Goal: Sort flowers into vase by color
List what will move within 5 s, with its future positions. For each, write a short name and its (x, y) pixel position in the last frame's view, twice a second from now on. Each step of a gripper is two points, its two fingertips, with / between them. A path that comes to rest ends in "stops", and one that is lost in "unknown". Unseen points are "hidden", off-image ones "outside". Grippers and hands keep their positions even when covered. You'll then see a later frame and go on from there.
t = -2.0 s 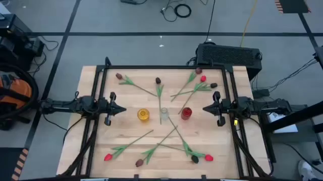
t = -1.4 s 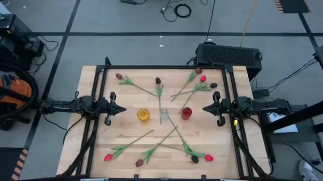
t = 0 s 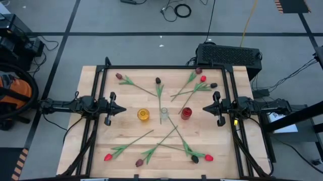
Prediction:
robot's left gripper: (126, 110)/(126, 110) (126, 110)/(126, 110) (126, 110)/(126, 110) (126, 110)/(126, 110) (126, 110)/(126, 110) (126, 110)/(126, 110) (126, 109)/(126, 109) (124, 103)/(124, 103) (124, 102)/(124, 102) (123, 96)/(123, 96) (134, 89)/(134, 89)
robot's right gripper: (203, 109)/(203, 109) (203, 109)/(203, 109) (203, 109)/(203, 109) (203, 109)/(203, 109) (203, 109)/(203, 109) (203, 109)/(203, 109) (208, 102)/(208, 102) (217, 81)/(217, 81) (188, 94)/(188, 94) (184, 107)/(184, 107) (183, 107)/(183, 107)

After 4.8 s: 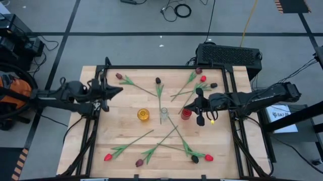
robot's left gripper: (125, 88)/(125, 89) (146, 106)/(146, 107) (152, 106)/(152, 106) (155, 104)/(155, 104) (149, 95)/(149, 95) (139, 85)/(140, 86) (133, 84)/(136, 86) (133, 86)/(136, 87) (132, 85)/(135, 85) stops
robot's right gripper: (184, 108)/(184, 108) (183, 108)/(183, 108) (183, 106)/(183, 106) (187, 97)/(187, 97) (186, 96)/(186, 96) (186, 93)/(186, 93) (186, 91)/(186, 91) (185, 93)/(185, 93) stops

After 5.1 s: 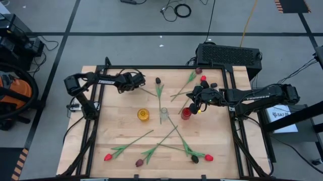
robot's left gripper: (132, 85)/(134, 84) (133, 84)/(135, 83) (133, 83)/(135, 82) (133, 82)/(133, 82) (136, 81)/(136, 81) (132, 79)/(133, 79) (137, 79)/(138, 81) (135, 78)/(136, 83) (137, 80)/(137, 86) stops

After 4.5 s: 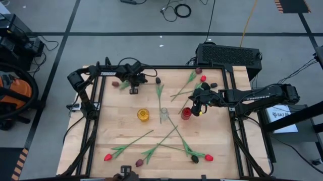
purple tulip: (132, 84) (131, 85) (131, 85) (136, 87) (141, 92) (142, 93) (148, 95) (153, 98) stops
robot's left gripper: (137, 84)/(137, 84) (136, 81)/(136, 81) (135, 85)/(135, 85) (143, 88)/(143, 88) (145, 92)/(145, 92) (146, 92)/(146, 92) (153, 94)/(153, 94) (150, 88)/(149, 90) (146, 91)/(144, 94) (148, 94)/(147, 97) (148, 95)/(147, 96)
robot's right gripper: (189, 98)/(189, 98) (189, 98)/(189, 98) (185, 99)/(185, 99) (173, 102)/(174, 98) (165, 105)/(166, 100) (163, 103)/(164, 100) (165, 105)/(166, 101) (172, 107)/(172, 104) stops

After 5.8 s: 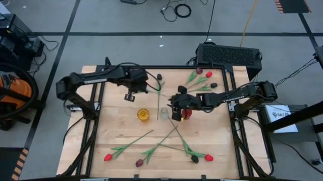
purple tulip: (146, 88) (144, 92) (143, 93) (144, 93) (147, 94) (157, 93) (171, 86) (179, 94) (174, 98) (166, 101) (164, 102)
robot's left gripper: (138, 88)/(138, 88) (140, 91)/(140, 91) (141, 91)/(140, 92) (140, 90)/(140, 91) (141, 86)/(140, 90) (134, 80)/(135, 88) (129, 88)/(133, 96) (156, 105)/(159, 113) (173, 111)/(175, 120) (176, 113)/(176, 121) (176, 113)/(177, 119)
robot's right gripper: (167, 104)/(168, 100) (157, 100)/(159, 93) (150, 99)/(152, 94) (152, 96)/(152, 95) (153, 96)/(153, 96) (159, 95)/(159, 95) (176, 90)/(176, 90) (179, 102)/(179, 102) (174, 106)/(174, 105) (169, 108)/(169, 108) (168, 108)/(168, 108)

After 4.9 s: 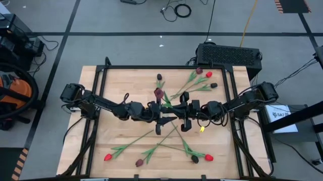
robot's left gripper: (177, 113)/(177, 118) (177, 112)/(177, 117) (179, 115)/(179, 120) (180, 114)/(180, 118) (179, 116)/(179, 116) (177, 116)/(177, 117) (172, 117)/(172, 117) (172, 115)/(172, 116) (172, 113)/(172, 113) (168, 108)/(169, 113) (167, 106)/(168, 111)
robot's right gripper: (168, 108)/(168, 108) (168, 108)/(168, 108) (168, 108)/(168, 108) (168, 109)/(168, 108) (167, 111)/(167, 108) (174, 116)/(174, 109) (176, 120)/(175, 113) (172, 121)/(172, 114) (171, 116)/(171, 115) stops

